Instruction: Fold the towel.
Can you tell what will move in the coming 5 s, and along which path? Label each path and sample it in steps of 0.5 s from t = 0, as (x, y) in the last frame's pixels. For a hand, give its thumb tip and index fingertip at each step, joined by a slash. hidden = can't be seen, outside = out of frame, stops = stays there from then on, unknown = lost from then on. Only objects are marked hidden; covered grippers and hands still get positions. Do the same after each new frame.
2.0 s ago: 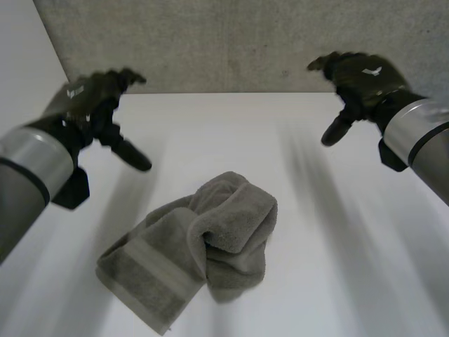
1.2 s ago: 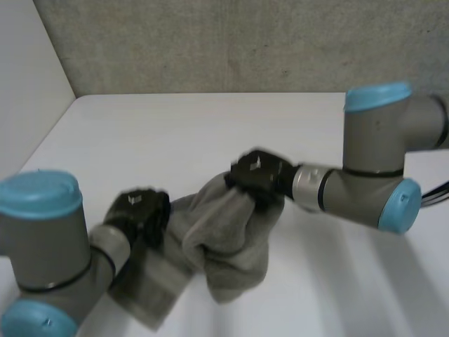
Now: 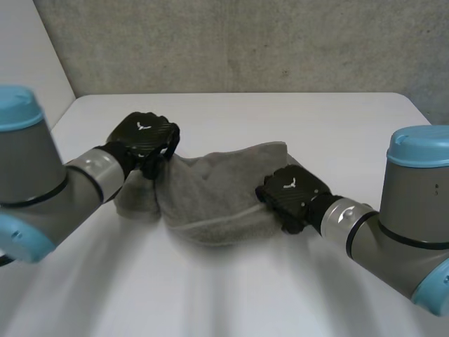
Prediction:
grey towel: (217, 193) (224, 188) (223, 190) (223, 190) (231, 185) (248, 180) (243, 201) (235, 216) (235, 216) (235, 216) (235, 210)
left hand: (152, 176)/(168, 155) (169, 169)/(191, 128) (153, 214)/(175, 183) (169, 224)/(190, 190) (168, 192)/(185, 158) (167, 181)/(184, 148) (168, 193)/(181, 159) (135, 163)/(145, 119) (163, 219)/(177, 161) (162, 204)/(170, 171) (152, 178)/(154, 146)
right hand: (289, 230)/(261, 198) (293, 216)/(272, 185) (290, 221)/(270, 192) (292, 224)/(271, 194) (297, 208)/(279, 179) (337, 161)/(314, 128) (329, 172)/(304, 141) (308, 200)/(283, 171) (304, 202)/(280, 178) (302, 209)/(279, 185) (312, 192)/(288, 163)

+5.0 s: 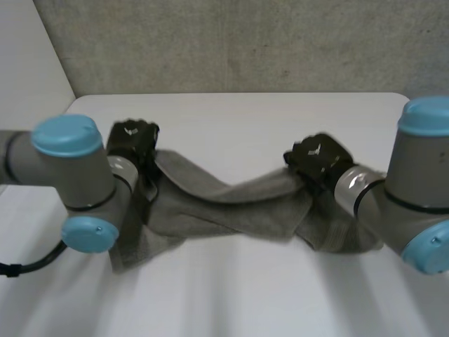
grey towel: (235, 210) (256, 139) (228, 74) (229, 121) (231, 169) (232, 197) (232, 196) (233, 191) (226, 139) (226, 163) (223, 122)
left hand: (152, 178)/(154, 146) (133, 119)/(153, 79) (130, 44)/(137, 15) (134, 115)/(147, 86) (138, 187)/(157, 156) (139, 230)/(159, 197) (133, 228)/(148, 193) (123, 222)/(135, 183) (65, 124)/(81, 77) (90, 134)/(106, 108) (105, 131)/(116, 110)
right hand: (312, 192)/(288, 163) (361, 107)/(330, 65) (342, 34)/(331, 7) (340, 98)/(323, 72) (338, 163)/(314, 138) (338, 209)/(314, 184) (343, 218)/(325, 191) (349, 211)/(334, 186) (423, 92)/(408, 65) (374, 102)/(351, 75) (348, 106)/(323, 72)

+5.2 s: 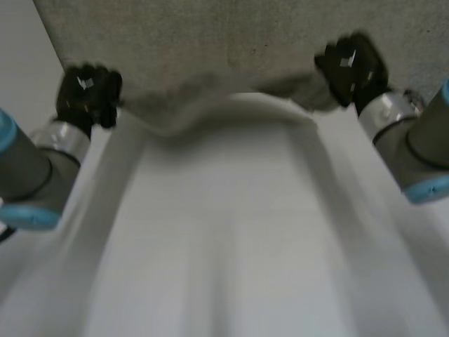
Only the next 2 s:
grey towel: (221, 97) (228, 168) (244, 192) (246, 189) (247, 186)
left hand: (108, 125)/(116, 103) (117, 203)/(135, 170) (107, 193)/(129, 160) (121, 184)/(141, 138) (135, 175)/(154, 117)
right hand: (342, 103)/(319, 65) (354, 185)/(328, 155) (398, 164)/(368, 136) (384, 175)/(358, 135) (370, 186)/(348, 133)

